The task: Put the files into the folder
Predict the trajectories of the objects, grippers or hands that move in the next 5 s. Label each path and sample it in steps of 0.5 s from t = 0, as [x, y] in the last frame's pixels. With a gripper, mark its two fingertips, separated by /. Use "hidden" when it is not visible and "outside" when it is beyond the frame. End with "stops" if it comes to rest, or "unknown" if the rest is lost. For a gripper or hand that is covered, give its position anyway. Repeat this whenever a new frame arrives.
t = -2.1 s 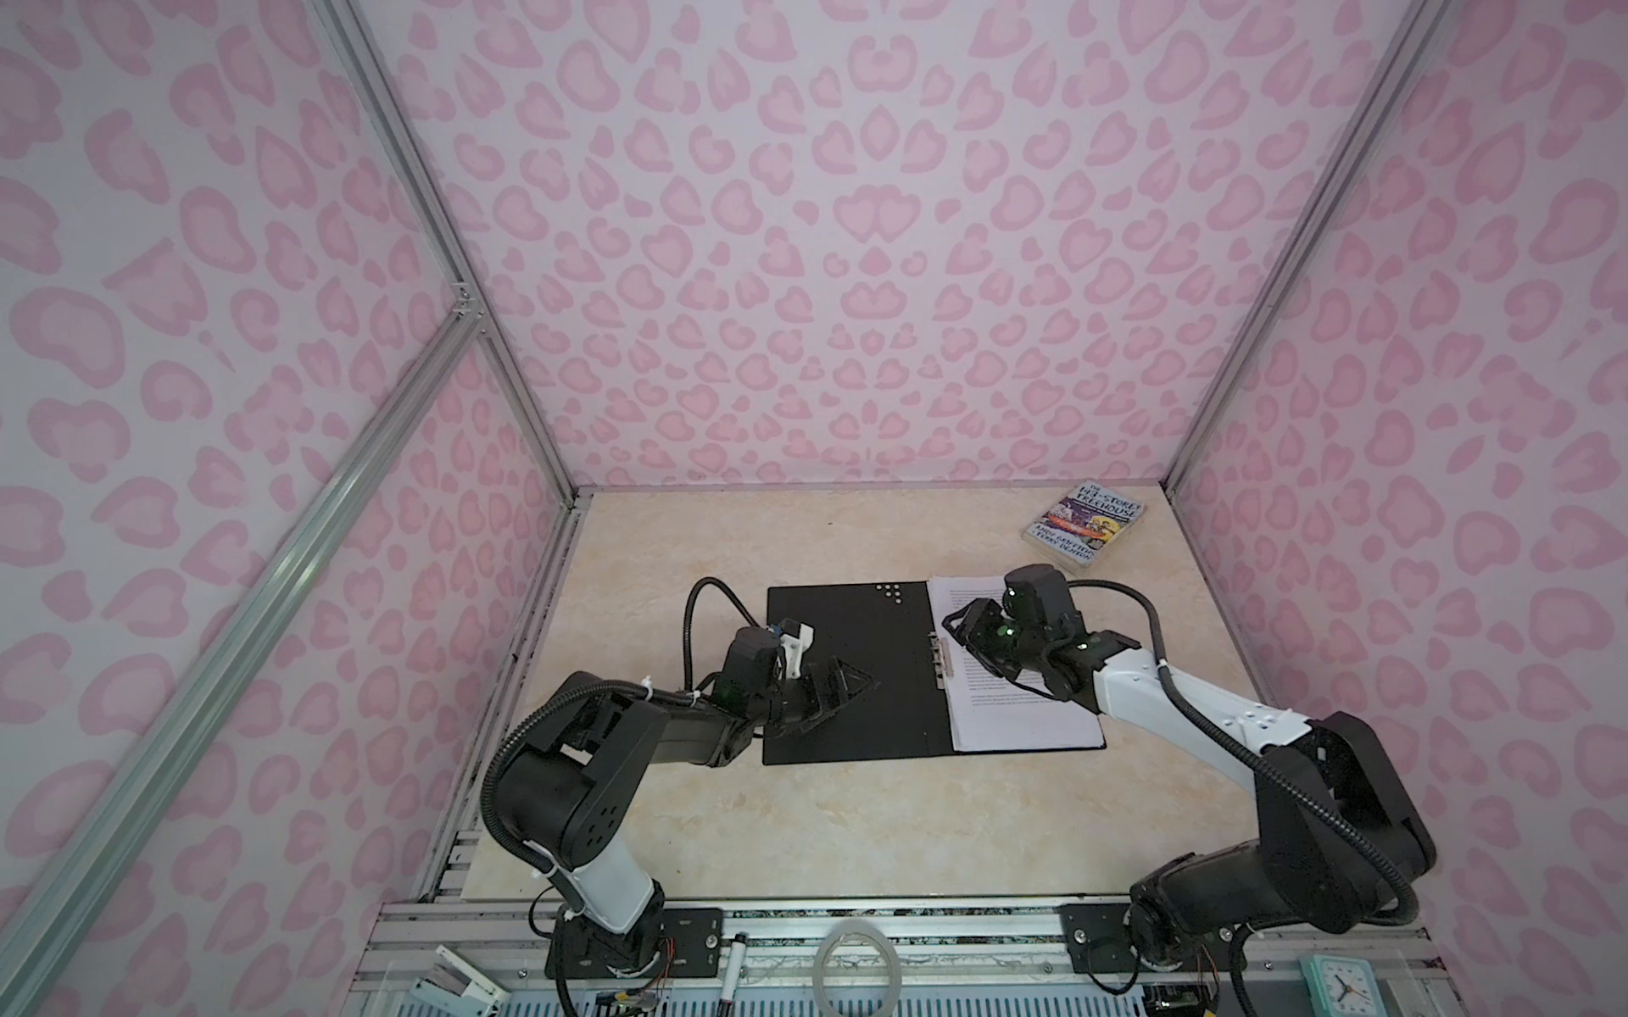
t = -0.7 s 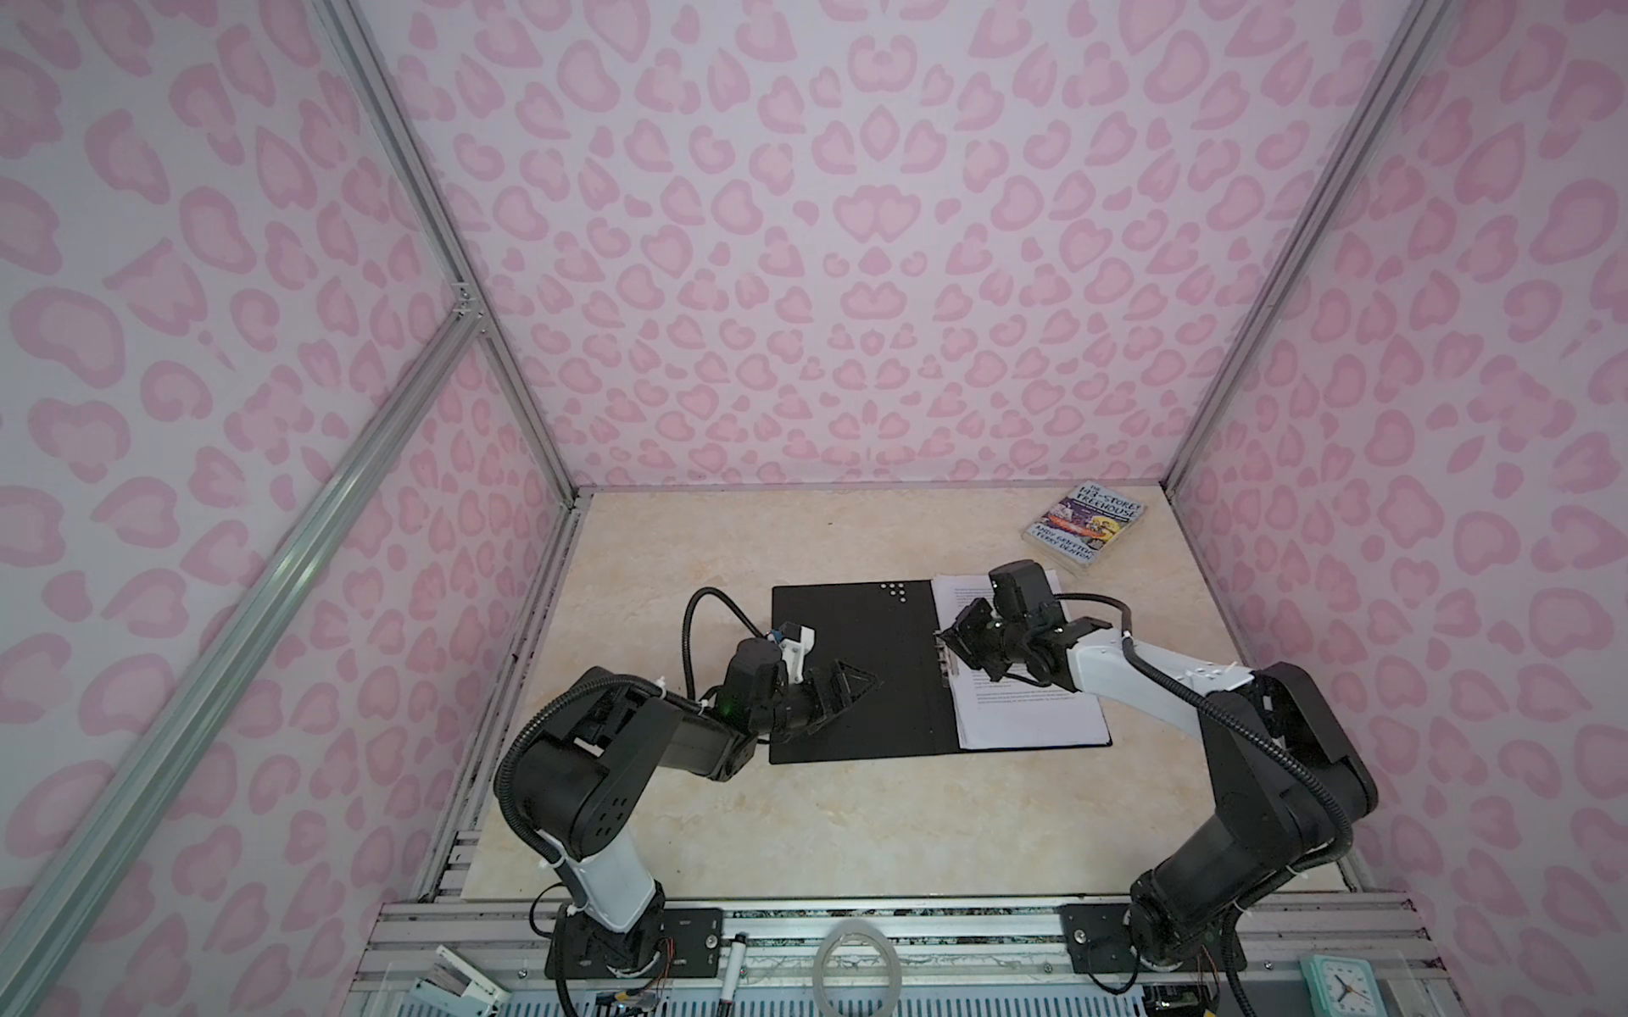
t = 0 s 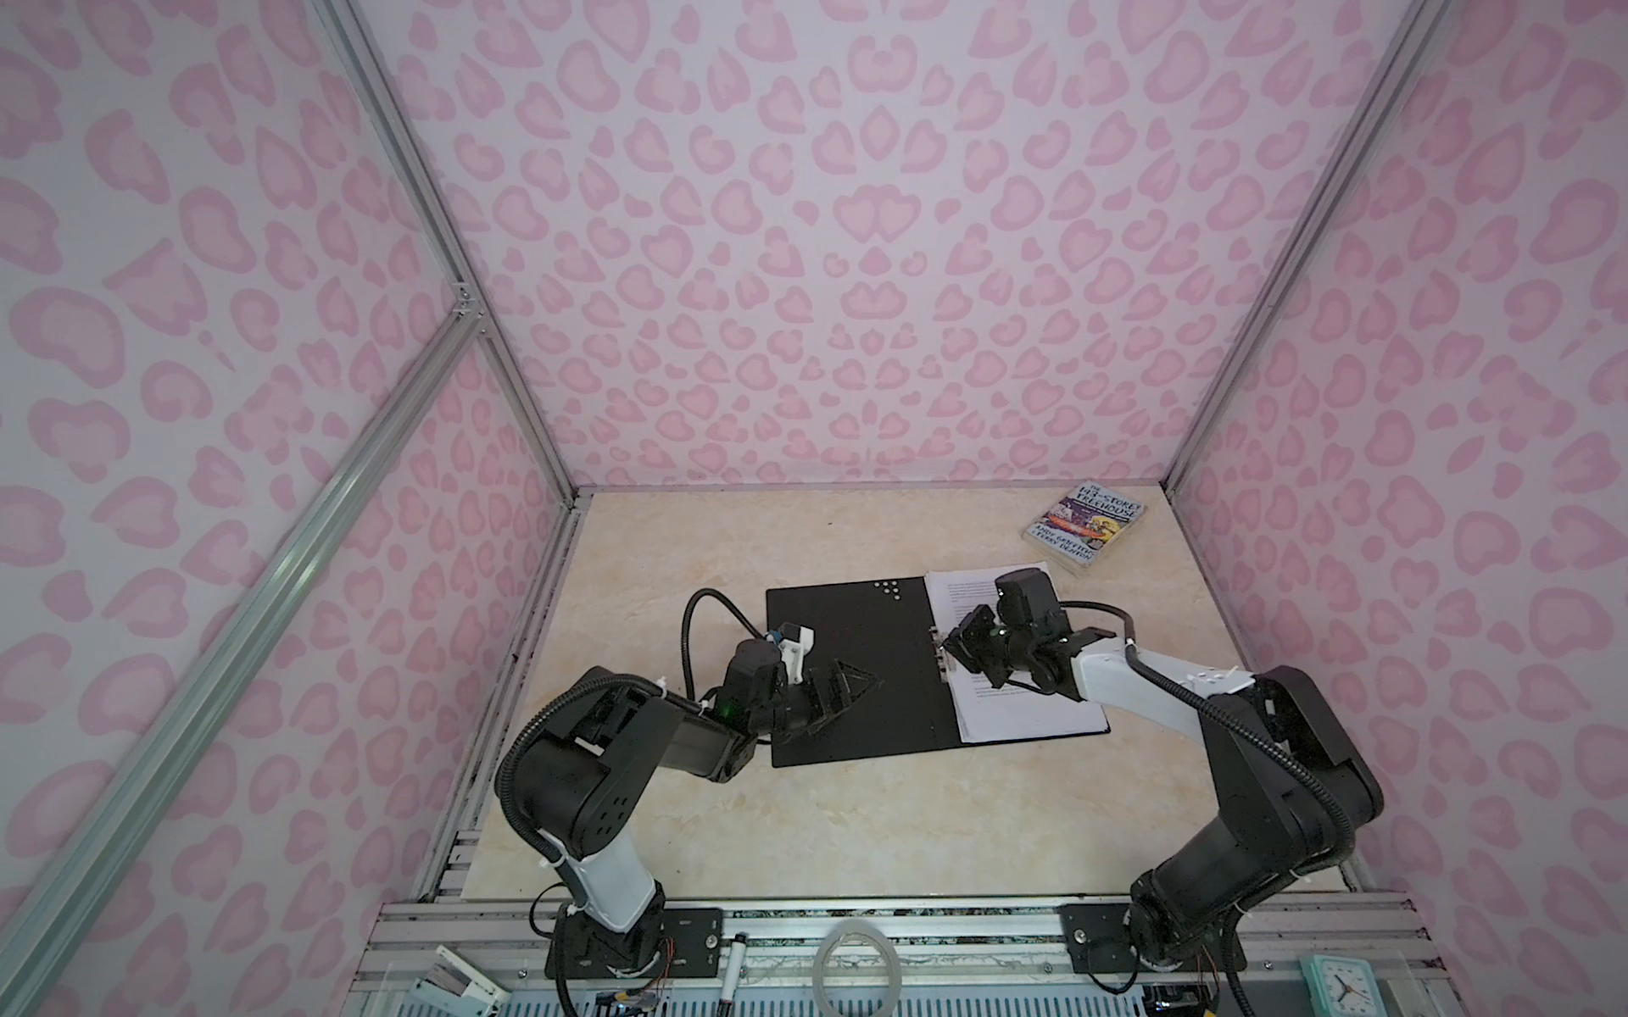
white printed paper sheets: [1015, 653] [1017, 661] [1030, 689] [1033, 689] [1033, 689] [1037, 689] [1034, 686] [1029, 684] stops
robot's left gripper: [842, 710]/[875, 687] [838, 711]/[870, 687] [838, 711]/[869, 686] [840, 704]/[873, 679] [877, 674]/[914, 654] [885, 684]/[921, 664] [886, 683]/[922, 664] [901, 643]/[937, 625] [934, 623]/[965, 604] [939, 627]/[968, 605] [950, 622]/[974, 597]
robot's right gripper: [945, 643]/[945, 644] [953, 663]/[953, 664] [975, 692]/[976, 693] [992, 636]/[1012, 649] [1077, 666]/[1108, 692] [1086, 668]/[1115, 692] [1070, 660]/[1098, 681] [1067, 657]/[1095, 678] stops

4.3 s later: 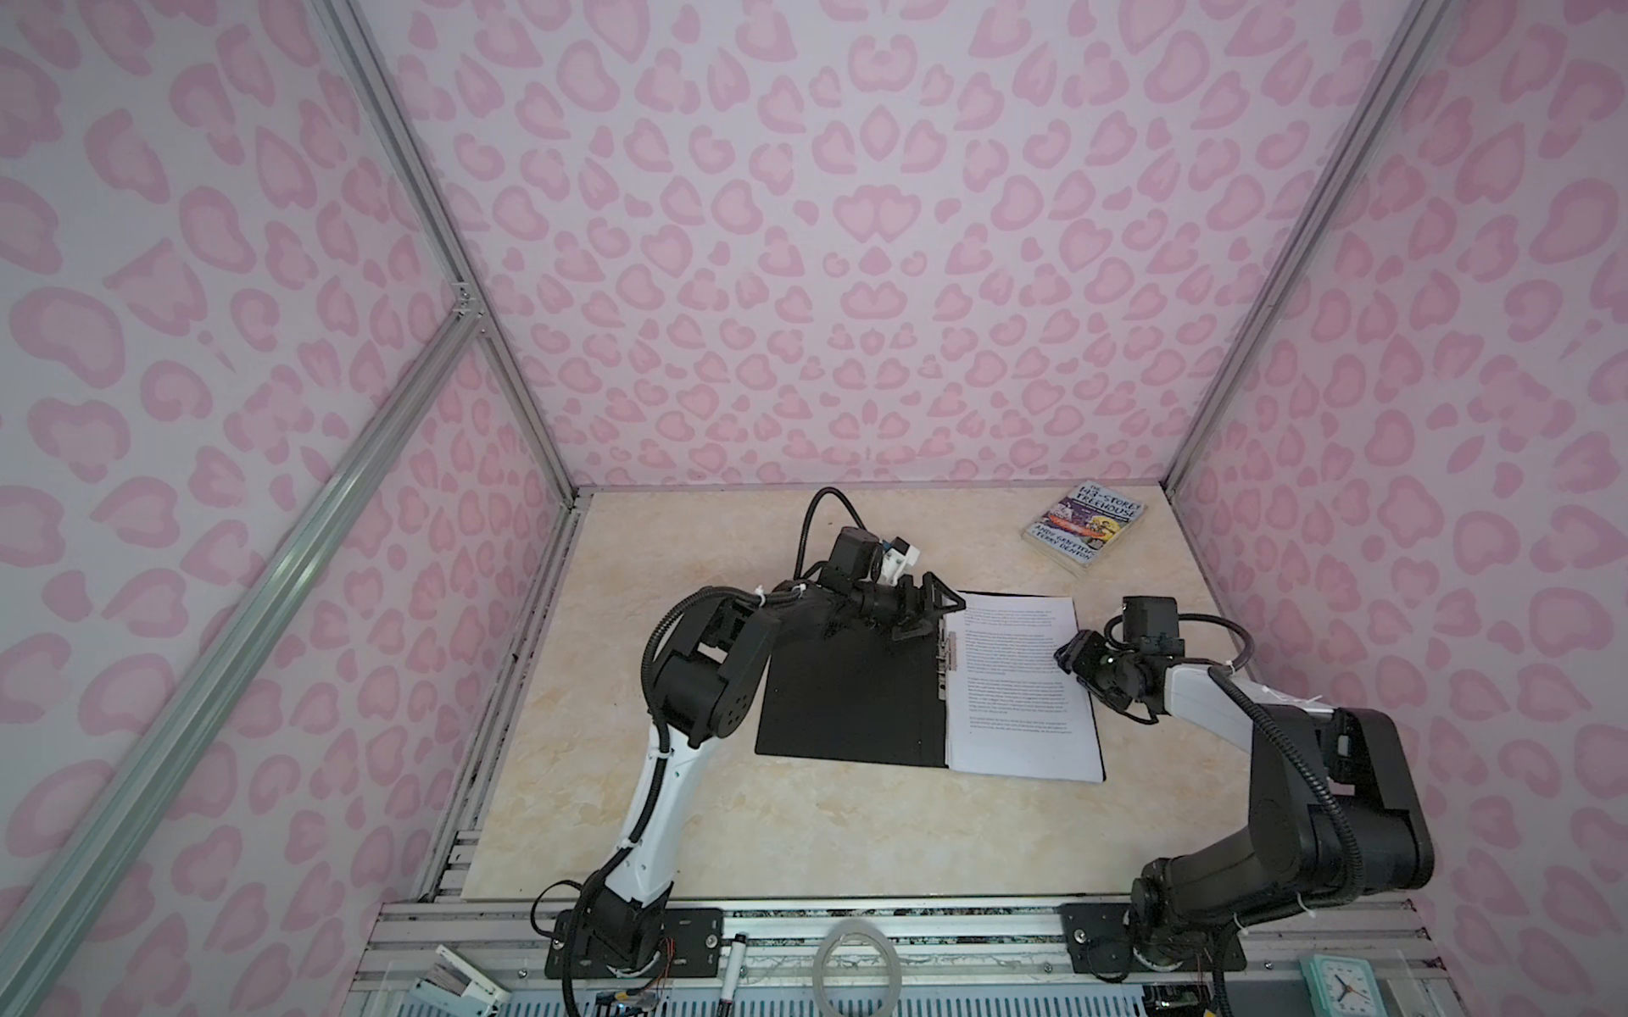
black folder: [931, 679] [931, 679] [931, 679] [931, 679] [931, 679] [931, 679] [936, 676] [939, 674] [940, 672] [938, 667] [909, 653]
white printed paper sheets: [1020, 684] [1019, 685] [1018, 686] [1017, 686] [1017, 686] [1017, 686] [1024, 685] [1028, 684] [1028, 684] [1025, 676] [987, 645]
robot's left gripper: [936, 625]/[967, 604] [947, 621]/[973, 596] [948, 631]/[971, 604] [945, 649]/[967, 623] [944, 629]/[962, 606] [828, 670]/[864, 652] [810, 692]/[853, 678] [811, 690]/[853, 675] [811, 690]/[853, 675] [812, 689]/[854, 674] [794, 691]/[835, 671]
robot's right gripper: [1057, 655]/[1083, 677] [1057, 655]/[1083, 677] [1058, 655]/[1083, 678] [1060, 641]/[1101, 682] [1071, 628]/[1106, 669] [990, 632]/[1012, 659] [941, 634]/[951, 648] [946, 639]/[953, 650] [952, 643]/[955, 649] [953, 652]/[954, 653] [924, 638]/[925, 638]

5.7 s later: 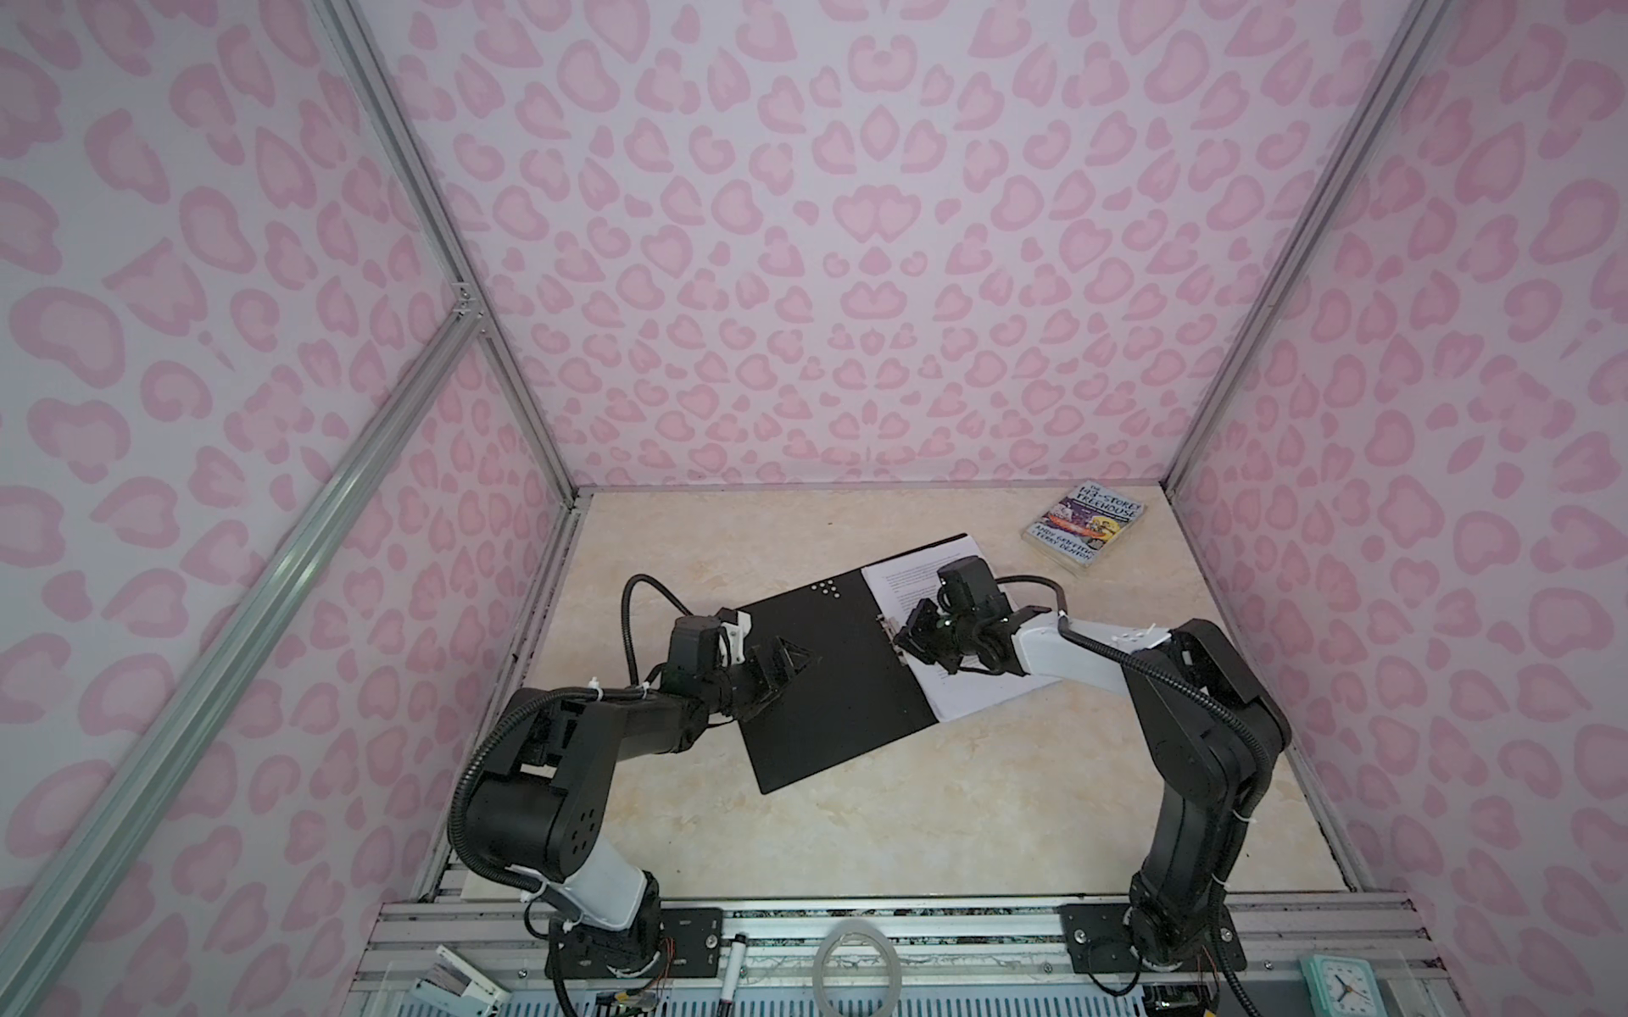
black folder: [888, 648] [890, 648] [890, 648] [889, 648] [890, 651] [889, 657] [889, 658] [893, 656] [890, 641] [829, 633] [827, 633]
white printed paper sheets: [961, 625] [964, 628] [963, 627] [963, 626] [965, 634] [967, 643] [967, 642] [969, 638] [967, 625] [908, 636] [906, 638]
robot's left gripper: [779, 693]/[813, 663] [779, 687]/[810, 657] [779, 687]/[809, 657] [777, 686]/[807, 656] [775, 685]/[806, 655] [774, 676]/[807, 647] [721, 728]/[764, 691] [739, 739]/[782, 703] [743, 708]/[779, 671] [779, 649]/[807, 621] [741, 734]/[777, 691]
robot's right gripper: [896, 640]/[897, 641] [908, 651]/[908, 651] [911, 661]/[912, 661] [908, 658]/[909, 658] [901, 657]/[902, 658] [889, 639]/[912, 646] [1006, 628]/[1045, 645] [1016, 644]/[1050, 661] [1013, 635]/[1041, 648] [992, 647]/[1017, 660] [886, 616]/[909, 616]

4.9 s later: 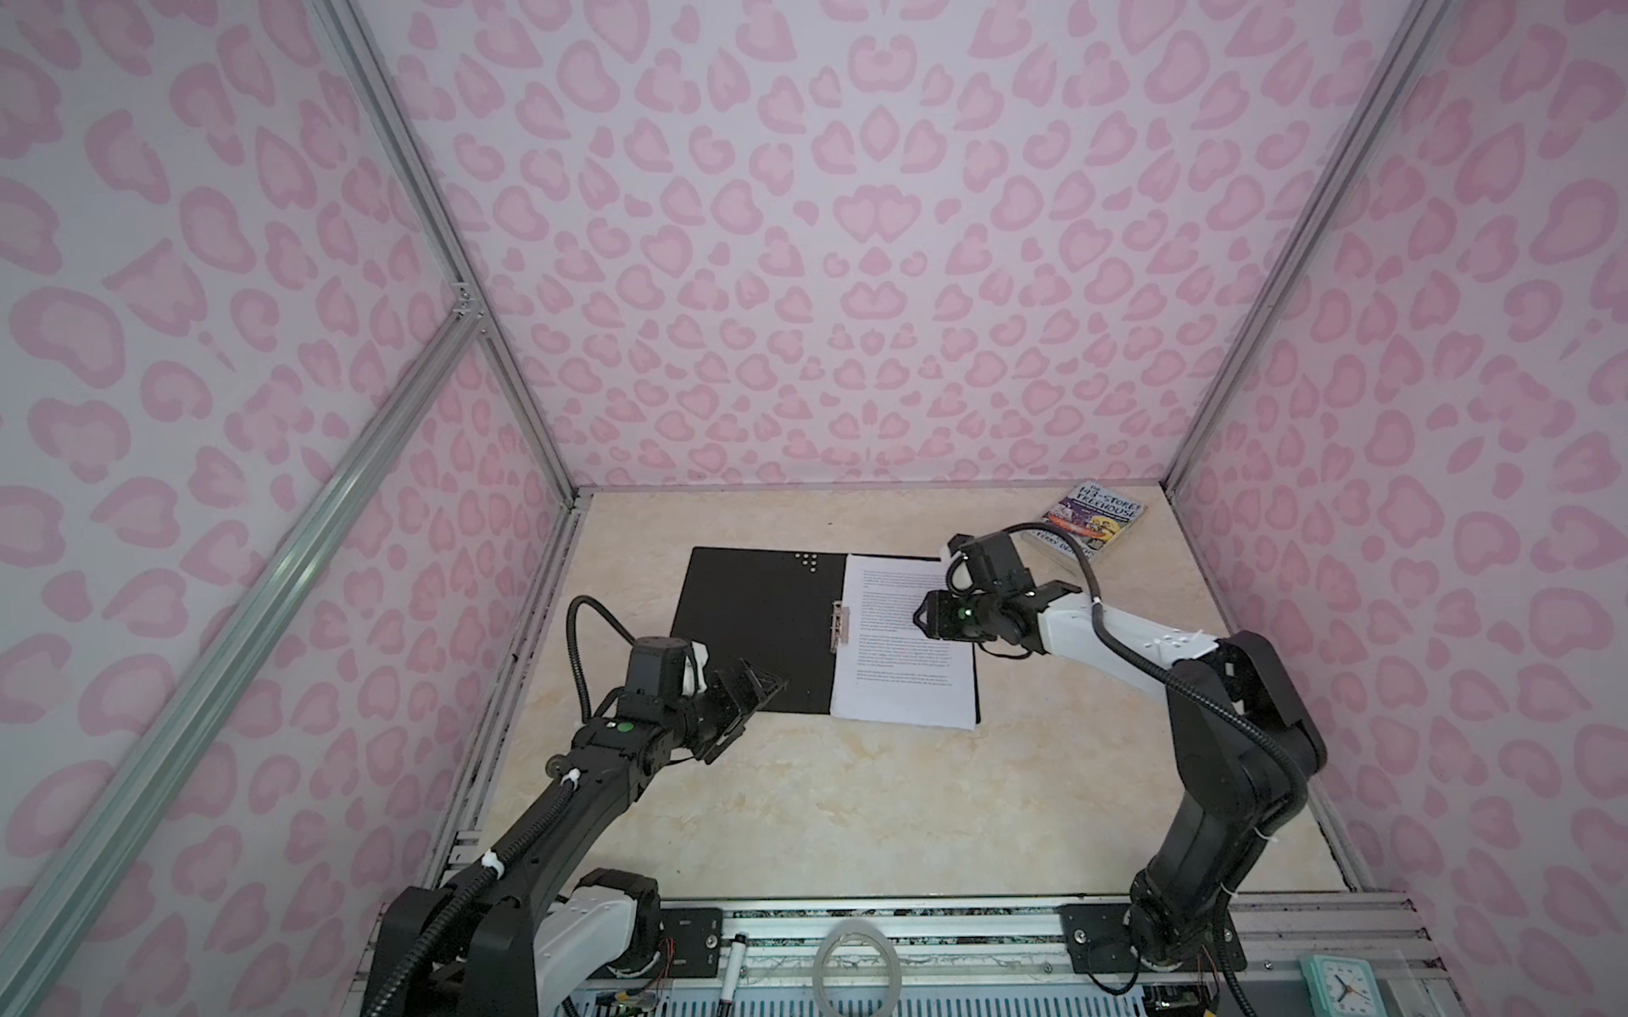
black folder: [827, 633] [827, 633] [827, 633] [832, 633] [850, 623] [861, 617] [872, 610] [877, 623] stops
white printed paper sheets: [906, 638] [906, 638] [906, 638] [908, 618] [928, 610] [939, 605] [949, 600] [952, 610] stops
robot's left gripper: [745, 722]/[781, 681] [748, 746]/[777, 701] [742, 732]/[768, 687] [759, 741]/[782, 696] [781, 742]/[806, 699] [810, 735]/[835, 694] [824, 728]/[850, 692] [822, 715]/[849, 683] [785, 678]/[819, 645] [773, 698]/[811, 663] [770, 698]/[808, 664]
robot's right gripper: [917, 618]/[942, 620] [822, 612]/[838, 612] [828, 623]/[835, 622] [833, 615]/[834, 615] [848, 607]/[850, 607] [864, 599]/[865, 599] [875, 591]/[876, 591] [879, 607]/[880, 608] [876, 602]/[885, 606] [876, 585]/[890, 591] [887, 596]/[895, 601]

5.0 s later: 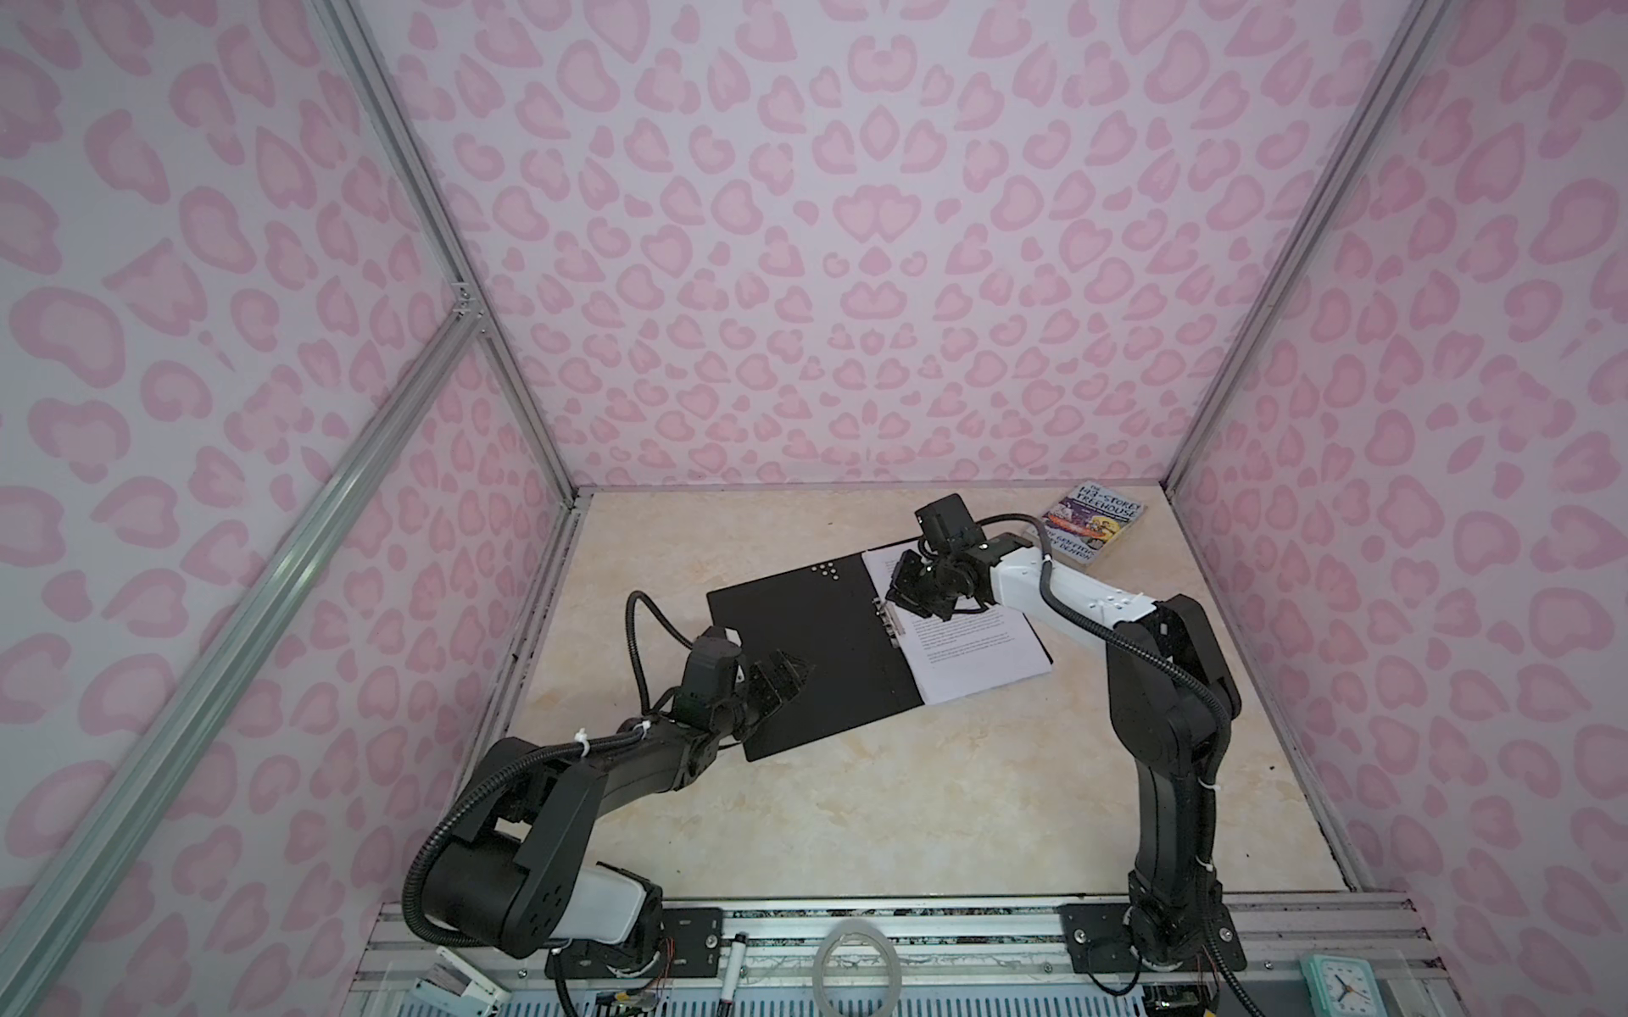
robot's left gripper: [770, 698]/[808, 664] [769, 698]/[808, 664] [770, 697]/[808, 664] [771, 695]/[809, 662] [772, 694]/[809, 661] [766, 690]/[799, 655] [759, 687]/[792, 652] [753, 682]/[787, 648] stops
robot's right gripper: [887, 596]/[895, 601] [882, 596]/[888, 600] [884, 602]/[886, 604] [882, 607]/[886, 609] [883, 613]/[884, 615] [893, 638]/[894, 638] [900, 650]/[900, 650] [903, 645]/[904, 645] [902, 651]/[902, 652] [889, 654]/[890, 654] [882, 657]/[889, 661]

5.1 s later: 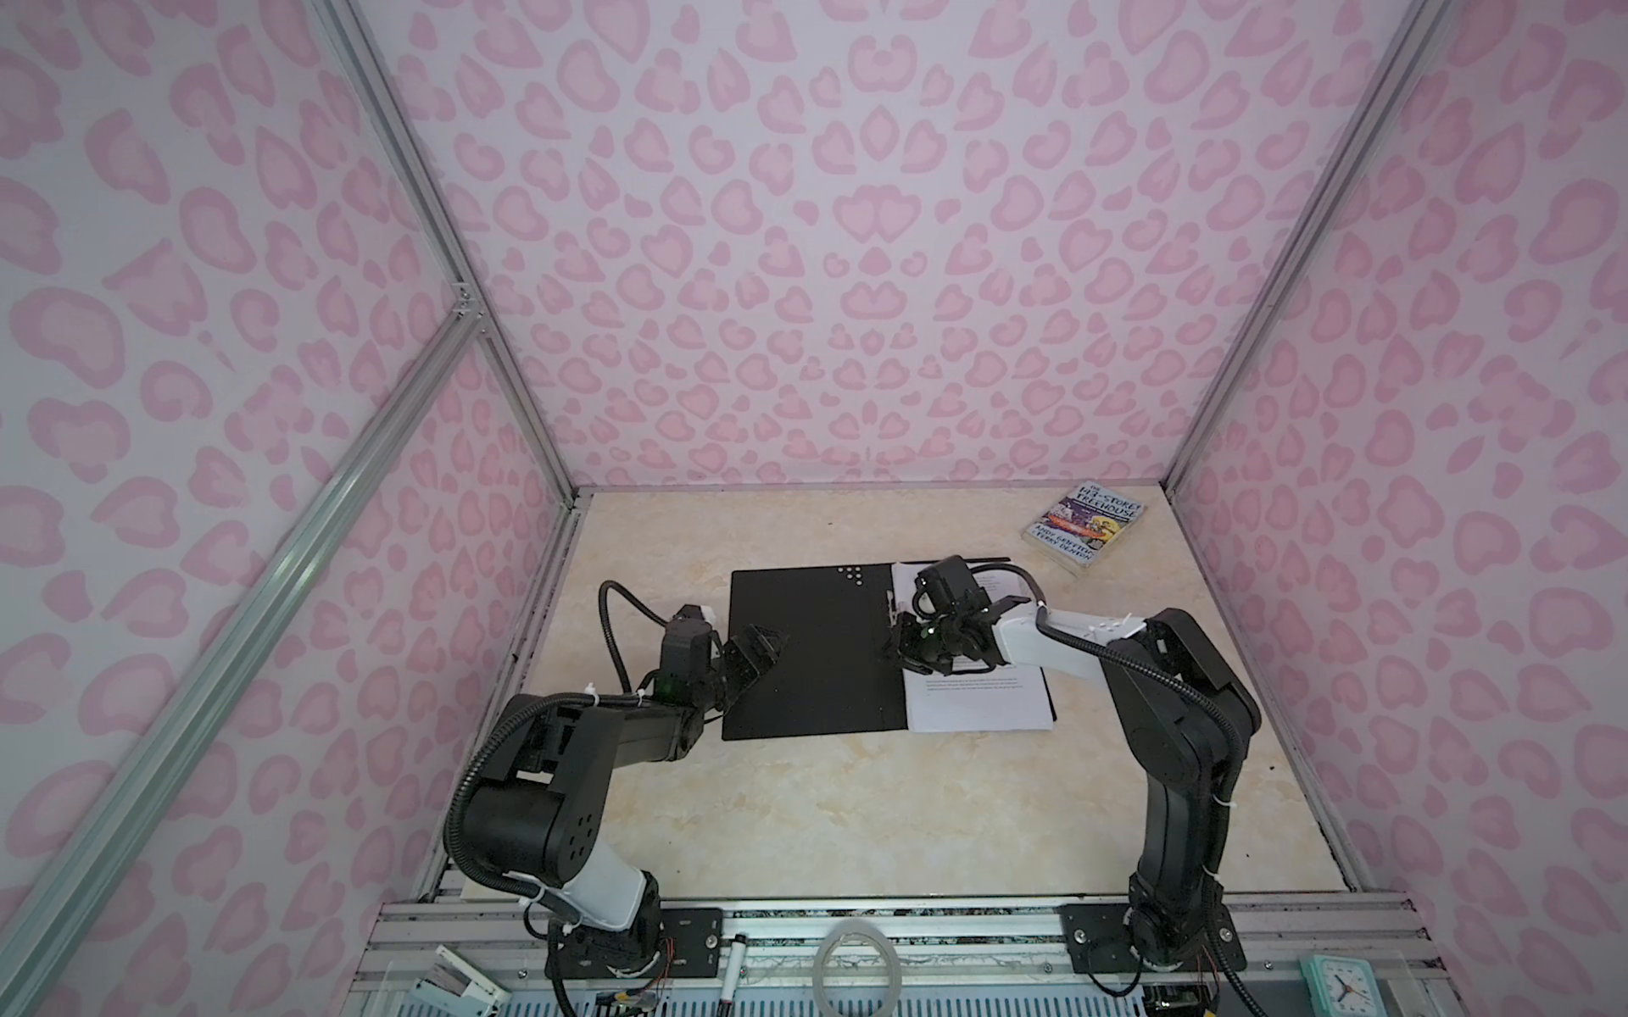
robot's right gripper: [880, 654]/[888, 657] [899, 599]/[915, 608] [893, 581]/[911, 588] [871, 584]/[889, 586] [874, 589]/[891, 591] [867, 584]/[882, 586] [891, 610]/[904, 612] [889, 587]/[924, 612] [883, 595]/[890, 607] [884, 601]/[890, 610] [889, 608]/[894, 616]

